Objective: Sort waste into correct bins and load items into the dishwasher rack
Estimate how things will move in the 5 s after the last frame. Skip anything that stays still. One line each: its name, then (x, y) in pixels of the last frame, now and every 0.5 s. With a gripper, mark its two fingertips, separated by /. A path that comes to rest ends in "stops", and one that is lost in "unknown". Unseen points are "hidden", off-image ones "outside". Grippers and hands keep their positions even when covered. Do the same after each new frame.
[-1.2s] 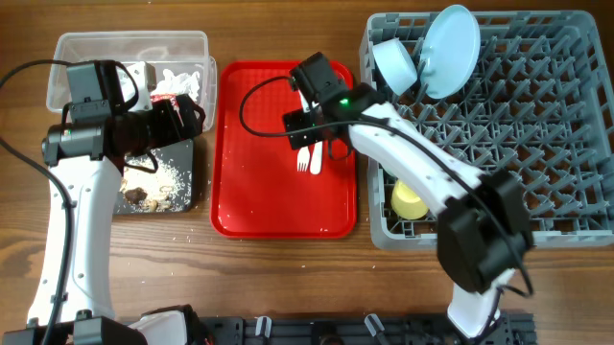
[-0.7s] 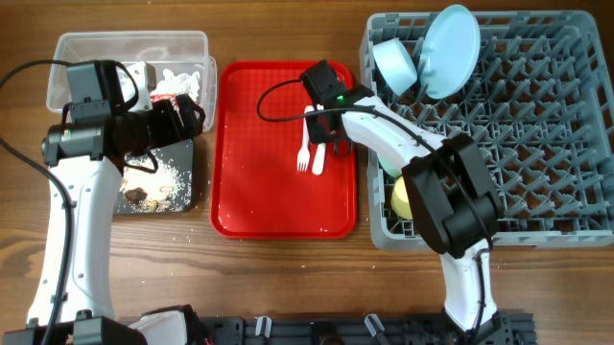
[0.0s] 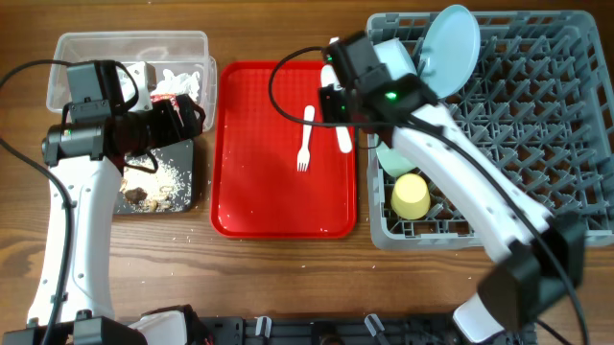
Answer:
white plastic spoon: (336, 107) (451, 125) (442, 175) hidden hidden hidden (442, 175) stops
white plastic fork: (305, 139) (305, 139) (305, 139) (309, 138) (313, 138) (327, 124) (432, 118) (445, 160) stops
robot's right gripper: (334, 100)/(336, 100) (451, 113)/(453, 113) (354, 83)/(388, 75) (295, 139)/(322, 132) (311, 140)/(315, 139) (326, 125)/(327, 125) (434, 124)/(435, 124) (429, 141)/(464, 142) (428, 106)/(488, 108) (423, 90)/(484, 77) (414, 180)/(464, 168)

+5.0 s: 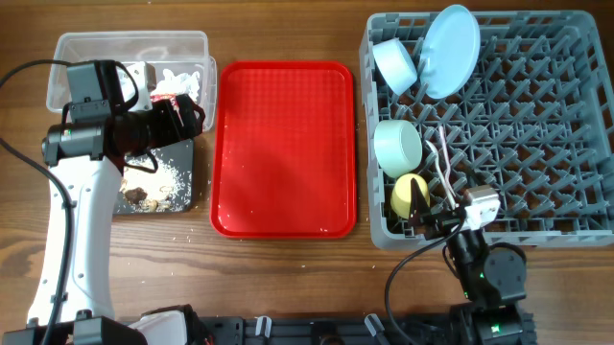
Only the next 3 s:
robot's left gripper: (159, 128)/(203, 114) (159, 128)/(203, 114) (159, 128)/(203, 114) (153, 149)/(204, 152) (167, 176)/(217, 182) (169, 180)/(218, 186) (169, 180)/(218, 186)

